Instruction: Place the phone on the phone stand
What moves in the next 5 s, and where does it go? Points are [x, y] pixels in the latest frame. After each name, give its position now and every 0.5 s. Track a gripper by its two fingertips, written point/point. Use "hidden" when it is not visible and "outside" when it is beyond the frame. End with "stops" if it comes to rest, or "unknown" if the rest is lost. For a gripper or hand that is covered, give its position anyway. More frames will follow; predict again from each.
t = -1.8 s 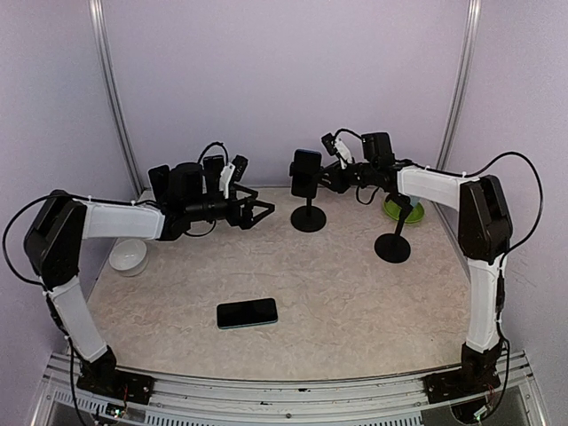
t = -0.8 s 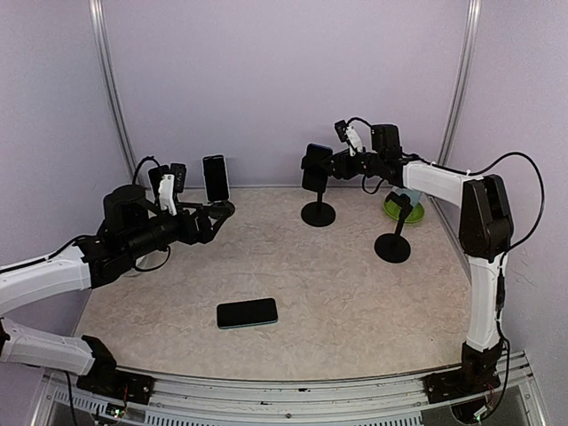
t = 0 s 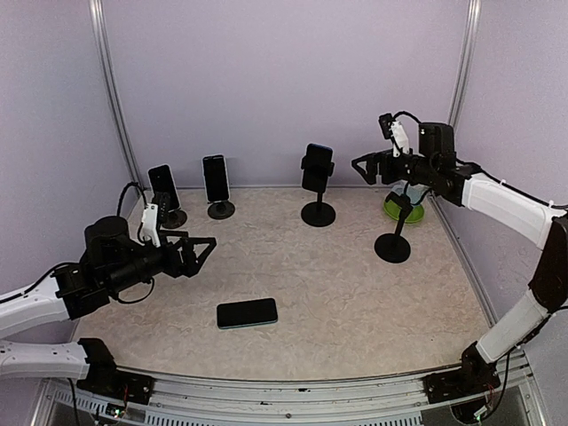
black clamp phone stand: [395, 234] [395, 234] [395, 234] [395, 234] [395, 234] [395, 234] [395, 234] [395, 234] [393, 232] [371, 227] [339, 226]
robot's left gripper: [188, 235]/[214, 241] [207, 240]/[233, 249] [220, 244]/[246, 255] [233, 243]/[258, 255] [243, 242]/[268, 253] [251, 243]/[276, 255] [256, 241]/[280, 253] [262, 244]/[285, 256] [264, 244]/[286, 257] [267, 243]/[289, 256] [289, 229]/[313, 247]
robot's right gripper: [354, 163]/[380, 156] [385, 177]/[416, 177] [397, 194]/[422, 195] [390, 206]/[414, 203] [388, 192]/[412, 185] [391, 193]/[415, 184] [390, 204]/[413, 194] [393, 207]/[411, 198] [399, 194]/[405, 192] [385, 188]/[391, 186] [359, 181]/[363, 180]

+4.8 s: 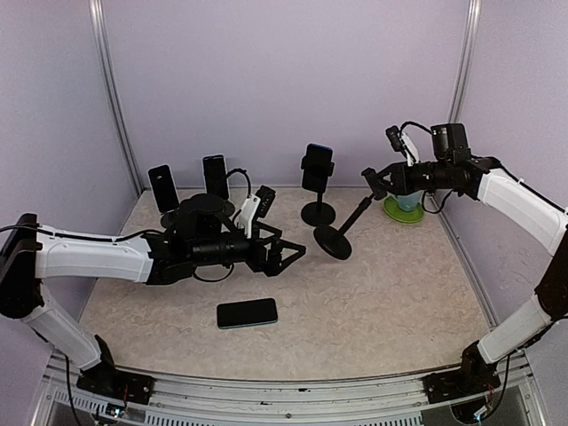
black clamp phone stand: [347, 223] [320, 235] [310, 240] [307, 248] [302, 262] [300, 265] [299, 266] stops
robot's left gripper: [281, 234]/[304, 251] [297, 232]/[324, 251] [303, 234]/[320, 247] [313, 249]/[317, 253] [306, 264]/[309, 268] [304, 266]/[307, 270] [303, 267]/[306, 271] stops
robot's right gripper: [371, 180]/[376, 179] [341, 184]/[345, 182] [332, 185]/[335, 184] [331, 191]/[335, 189] [330, 208]/[332, 206] [330, 210]/[331, 208] [330, 210]/[330, 209] [328, 213]/[328, 211] stops

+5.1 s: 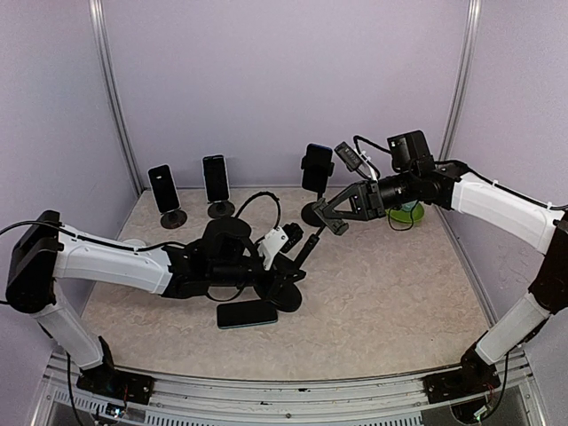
black clamp phone stand: [296, 269] [292, 277] [291, 281] [293, 274] [294, 264] [295, 264] [296, 264] [297, 260] [302, 257] [307, 254] [314, 252]
robot's left gripper: [300, 270]/[303, 274] [297, 277]/[300, 282] [294, 281]/[298, 286] [298, 273]/[301, 278] [295, 265]/[300, 269] [298, 266]/[302, 271] [299, 267]/[303, 271] [302, 255]/[306, 260] [303, 254]/[307, 259] [313, 255]/[316, 260] [321, 253]/[323, 258]
robot's right gripper: [326, 212]/[325, 211] [327, 222]/[326, 221] [332, 231]/[331, 230] [345, 212]/[350, 200] [319, 235]/[336, 208] [324, 226]/[337, 208] [332, 227]/[338, 216] [332, 240]/[348, 214] [350, 208]/[370, 177] [349, 211]/[358, 194] [350, 199]/[353, 200]

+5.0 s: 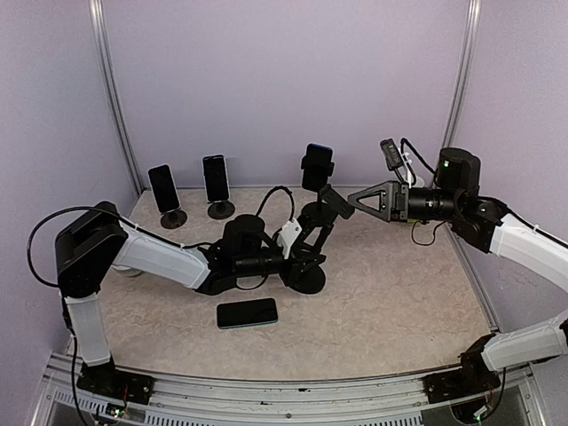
black clamp phone stand: [314, 252] [316, 250] [316, 250] [315, 250] [316, 252] [318, 253] [325, 251] [333, 248] [343, 252] stops
robot's left gripper: [321, 253]/[323, 258] [322, 251]/[325, 256] [322, 250]/[325, 254] [321, 250]/[324, 254] [322, 249]/[326, 254] [323, 255]/[326, 259] [306, 241]/[326, 268] [265, 250]/[289, 273] [249, 261]/[276, 282] [239, 261]/[267, 281] [244, 271]/[269, 296]
robot's right gripper: [350, 199]/[353, 200] [346, 197]/[350, 200] [342, 209]/[345, 212] [341, 211]/[342, 213] [343, 209]/[345, 210] [344, 215]/[347, 215] [342, 203]/[344, 203] [344, 215]/[347, 213] [348, 228]/[352, 225] [346, 234]/[359, 224] [365, 210]/[383, 196]

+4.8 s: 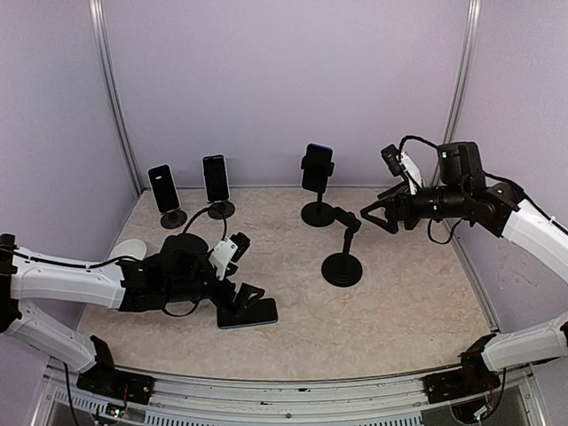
black phone with teal edge: [247, 313] [247, 313] [247, 313] [247, 313] [247, 313] [249, 311] [254, 307] [256, 302] [255, 295] [264, 287] [269, 285]
robot's left gripper: [237, 269]/[263, 293] [260, 282]/[279, 310] [259, 297]/[270, 328] [257, 301]/[265, 331] [256, 297]/[264, 327] [259, 296]/[267, 319] [260, 291]/[273, 311] [263, 287]/[280, 305] [258, 271]/[277, 290] [265, 264]/[286, 284] [269, 258]/[292, 280]
robot's right gripper: [362, 213]/[380, 199] [364, 224]/[382, 210] [369, 225]/[384, 211] [368, 228]/[383, 213] [369, 228]/[383, 213] [370, 227]/[384, 212] [356, 250]/[362, 234] [322, 276]/[331, 263] [310, 279]/[322, 271] [302, 260]/[315, 255] [292, 260]/[303, 257]

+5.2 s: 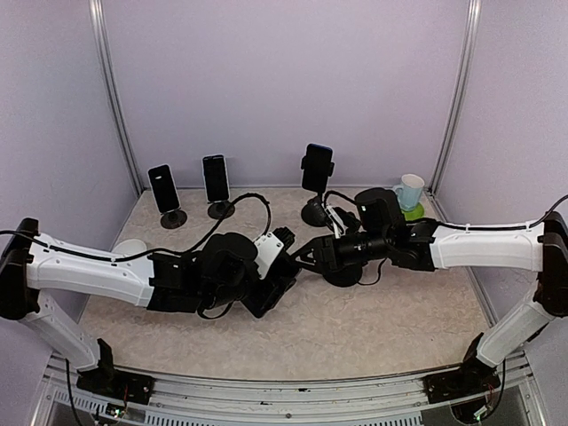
black phone with teal edge: [270, 285] [272, 281] [277, 279] [299, 263] [311, 269] [309, 274] [308, 278] [308, 276] [305, 272] stops
robot's left gripper: [270, 259]/[293, 281] [273, 255]/[296, 277] [271, 249]/[304, 280] [265, 238]/[290, 271] [288, 274]/[295, 302] [300, 287]/[301, 295] [301, 290]/[301, 291] [301, 289]/[301, 290] [299, 285]/[299, 287] stops
robot's right gripper: [289, 261]/[300, 258] [281, 266]/[285, 265] [280, 264]/[282, 263] [305, 247]/[306, 245] [319, 256]/[318, 253] [319, 262]/[318, 259] [320, 269]/[315, 252] [314, 252]/[310, 236] [310, 249]/[306, 236] [305, 246]/[302, 239] [302, 243]/[301, 241]

